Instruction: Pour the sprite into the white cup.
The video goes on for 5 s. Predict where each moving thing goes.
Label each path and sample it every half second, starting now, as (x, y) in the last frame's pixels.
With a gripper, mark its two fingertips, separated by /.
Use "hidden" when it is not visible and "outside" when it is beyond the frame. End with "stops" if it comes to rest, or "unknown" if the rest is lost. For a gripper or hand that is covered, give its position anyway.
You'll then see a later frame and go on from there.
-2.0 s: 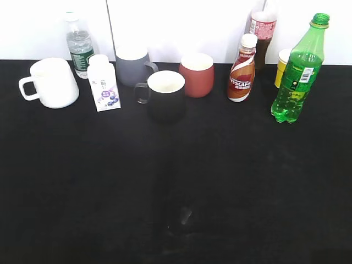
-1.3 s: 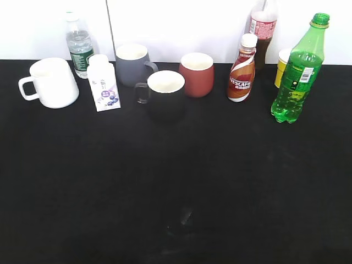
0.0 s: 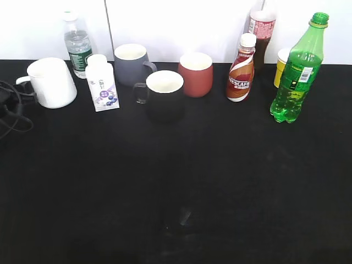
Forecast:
white mug: (50, 83) (46, 82) (16, 55) (37, 64) (66, 79) (71, 85) (75, 89) (81, 88) (85, 91) (88, 96) (89, 97)
green Sprite bottle: (299, 72) (299, 72) (299, 72) (299, 72) (299, 72) (299, 71) (301, 38) (201, 12) (156, 32) (156, 26) (155, 25)
robot's left gripper: (7, 87)/(26, 86) (22, 79)/(24, 79) outside (35, 49)/(38, 50) (36, 55)/(39, 56) (44, 63)/(47, 64) (44, 64)/(47, 65) (56, 59)/(59, 60) (62, 65)/(65, 66) (66, 66)/(68, 68) (66, 67)/(69, 68)
robot's right gripper: outside outside outside outside (294, 102)/(328, 102) (275, 89)/(303, 89) (285, 67)/(305, 65) (178, 35)/(195, 19) (172, 39)/(175, 14) (179, 19)/outside (182, 11)/outside

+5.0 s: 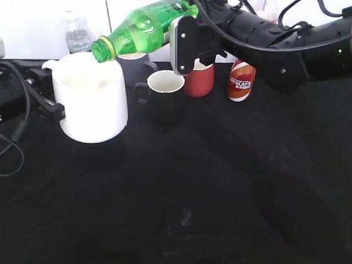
white mug: (89, 97) (89, 98) (89, 100) (89, 95) (22, 66) (37, 79) (49, 86) stops
green Sprite bottle: (155, 25) (154, 25) (154, 25) (154, 11) (180, 7) (188, 7) (188, 8) (257, 28) (328, 54) (294, 67) (293, 67)
robot's left gripper: (66, 67)/(69, 68) (67, 67)/(69, 69) (67, 68)/(70, 69) (67, 67)/(70, 68) outside (16, 76)/(18, 76) (22, 76)/(33, 76) outside/(17, 91) (38, 89)/(55, 93) (38, 94)/(56, 98) (8, 152)/(34, 156)
robot's right gripper: (182, 12)/outside (182, 9)/outside (182, 8)/outside (180, 7)/outside (172, 13)/(191, 4) (171, 18)/(189, 12) (172, 19)/(189, 12) (193, 12)/(211, 6) (302, 73)/(320, 72) (267, 87)/(291, 83) (306, 117)/(337, 117)

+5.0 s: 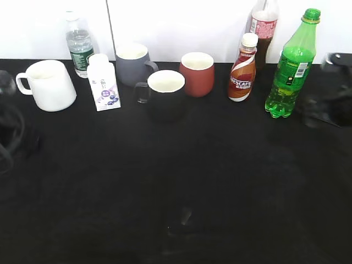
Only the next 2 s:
robot's left gripper: (14, 143)/(39, 147) outside outside stops
robot's right gripper: (301, 115)/(332, 115) (344, 169)/outside outside stops

